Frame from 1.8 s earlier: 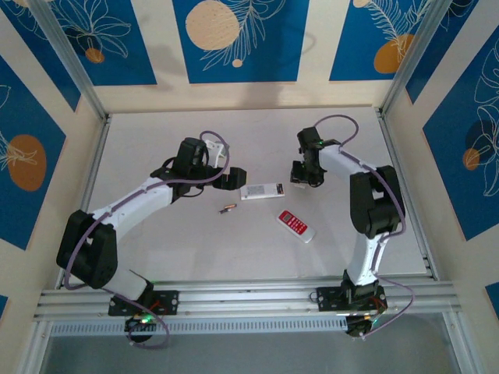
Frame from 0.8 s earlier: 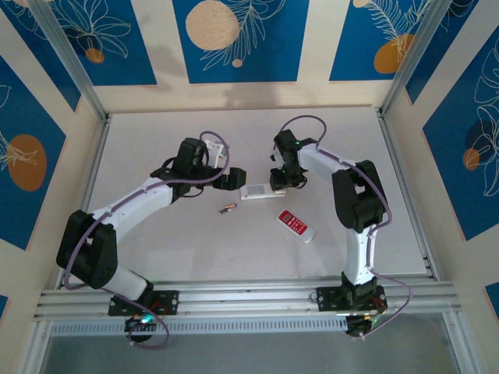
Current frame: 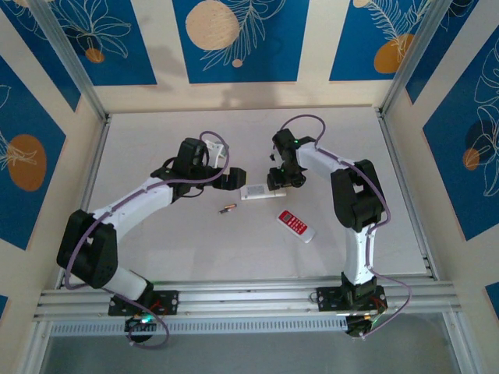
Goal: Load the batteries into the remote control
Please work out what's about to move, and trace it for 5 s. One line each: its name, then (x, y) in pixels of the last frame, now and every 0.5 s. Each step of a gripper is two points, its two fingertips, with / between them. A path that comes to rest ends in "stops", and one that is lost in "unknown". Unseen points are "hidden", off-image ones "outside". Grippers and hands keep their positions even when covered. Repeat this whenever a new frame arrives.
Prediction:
white remote control: (263, 191) (263, 191) (263, 191) (263, 191) (262, 191) (261, 191) (260, 191) (254, 190) (232, 187) (194, 166) (187, 168)
white remote's battery cover: (281, 189) (281, 189) (281, 189) (280, 189) (278, 190) (277, 192) (277, 195) (273, 198) hidden hidden hidden
robot's left gripper: (224, 173)/(245, 177) (227, 178)/(245, 180) (237, 189)/(250, 189) (238, 194)/(250, 194) (242, 194)/(250, 193) (219, 177)/(238, 173) (211, 183)/(232, 177) (217, 190)/(234, 179) (226, 178)/(231, 174) (183, 147)/(188, 147) (181, 163)/(186, 166)
robot's right gripper: (273, 189)/(285, 186) (276, 184)/(289, 182) (283, 183)/(292, 183) (281, 187)/(288, 187) (278, 188)/(282, 188) (264, 185)/(280, 173) (265, 200)/(273, 185) (257, 198)/(265, 189) (228, 191)/(238, 186) (255, 166)/(272, 165) (279, 190)/(299, 192)

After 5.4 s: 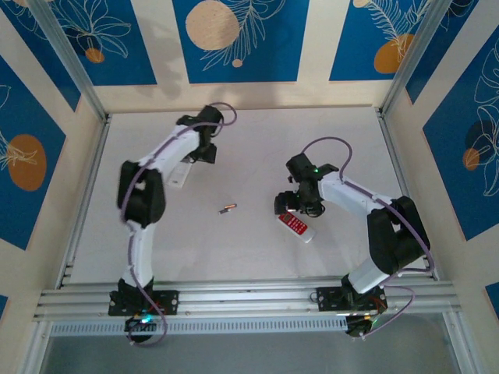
red and white remote control: (296, 226) (283, 219) (270, 212) (257, 206) (245, 202) (238, 200) (249, 191) (257, 222) stops
red remote's white battery cover: hidden hidden hidden hidden hidden hidden (263, 196) (269, 225) (270, 229) stops
robot's left gripper: (188, 156)/(206, 159) (188, 161)/(212, 159) (221, 184)/(235, 175) (250, 193)/(256, 188) (227, 194)/(230, 191) (225, 193)/(228, 188) (198, 157)/(221, 167) (215, 176)/(230, 204) (245, 204)/(245, 233) (264, 208)/(256, 231) (262, 216)/(257, 232)
robot's right gripper: (281, 212)/(305, 211) (283, 231)/(308, 226) (278, 231)/(290, 229) (249, 212)/(259, 209) (240, 219)/(254, 199) (238, 200)/(241, 196) (250, 194)/(252, 191) (258, 226)/(265, 223) (271, 214)/(284, 216) (269, 227)/(280, 232) (269, 228)/(277, 231)

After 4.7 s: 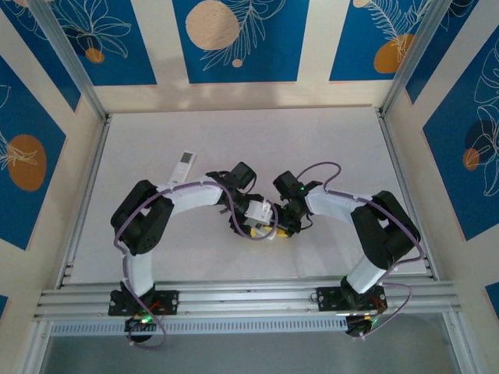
red remote's white battery cover: (269, 231) (269, 231) (270, 229) (272, 223) (272, 220) (273, 218) (273, 218) (273, 217) stops
robot's left gripper: (263, 213)/(254, 234) (264, 215)/(258, 233) (263, 214)/(259, 232) (262, 210)/(258, 228) (248, 218)/(252, 239) stops
robot's right gripper: (268, 228)/(278, 233) (270, 228)/(277, 230) (270, 226)/(278, 228) (271, 219)/(279, 220) (270, 208)/(278, 209) (267, 211)/(278, 212) (272, 218)/(280, 218) (297, 212)/(304, 213) (269, 217)/(281, 217) (272, 220)/(280, 219) (275, 219)/(281, 219)

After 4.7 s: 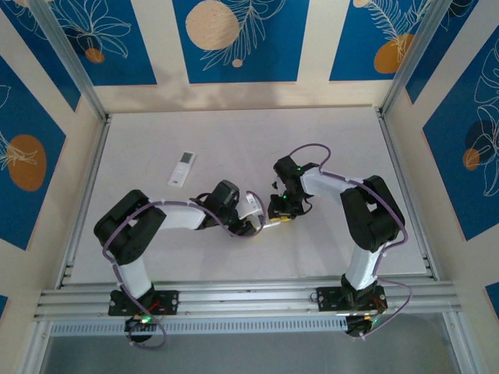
red remote's white battery cover: (274, 216) (277, 214) (281, 211) (284, 210) (284, 210) (284, 210) (284, 210) (284, 210) hidden hidden hidden
robot's left gripper: (250, 219)/(255, 231) (249, 218)/(254, 229) (249, 217)/(255, 228) (243, 212)/(254, 228) (208, 181)/(225, 190) (218, 195)/(228, 202) (228, 201)/(236, 207) (228, 201)/(230, 203) (246, 183)/(246, 184) (277, 220)/(278, 220) (274, 225)/(276, 226)
robot's right gripper: (273, 219)/(280, 220) (276, 218)/(282, 219) (306, 210)/(309, 211) (292, 207)/(304, 209) (277, 196)/(292, 198) (276, 196)/(291, 198) (276, 197)/(291, 199) (278, 197)/(293, 199) (300, 185)/(314, 192) (300, 187)/(314, 194) (301, 190)/(314, 197)

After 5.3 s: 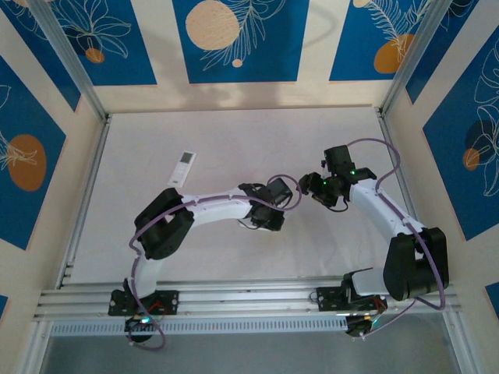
robot's left gripper: (272, 224)/(277, 225) (263, 204)/(271, 205) (242, 204)/(251, 205) (241, 211)/(249, 212) stops
robot's right gripper: (301, 190)/(315, 197) (295, 196)/(309, 203) (275, 229)/(286, 232) (272, 228)/(278, 230) (272, 227)/(280, 228) (270, 225)/(278, 226) (272, 226)/(278, 227) (276, 224)/(278, 224) (278, 222)/(280, 222) stops

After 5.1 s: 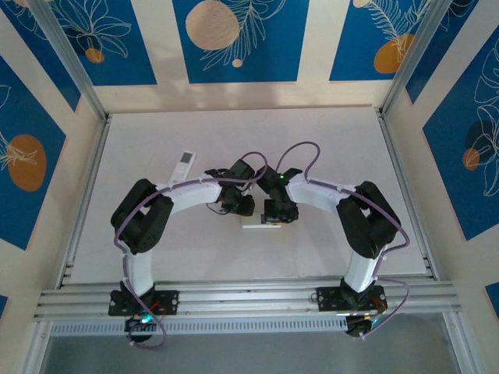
orange battery: (275, 222) hidden hidden hidden hidden hidden hidden hidden (278, 212) hidden hidden
robot's left gripper: (244, 212)/(250, 213) (244, 212)/(250, 214) (244, 214)/(250, 215) (243, 215)/(249, 216) (243, 215)/(249, 216) (244, 215)/(250, 216) (246, 213)/(252, 214) (242, 213)/(251, 215) (237, 220)/(251, 220) (242, 225)/(255, 225) (244, 224)/(255, 225)
robot's right gripper: (279, 220)/(280, 220) (279, 218)/(280, 218) (280, 217)/(281, 217) (278, 218)/(280, 218) (276, 216)/(282, 215) (275, 210)/(285, 209) (280, 210)/(290, 209) (280, 210)/(289, 210) (281, 212)/(287, 211) (280, 215)/(284, 214) (282, 211)/(284, 210)

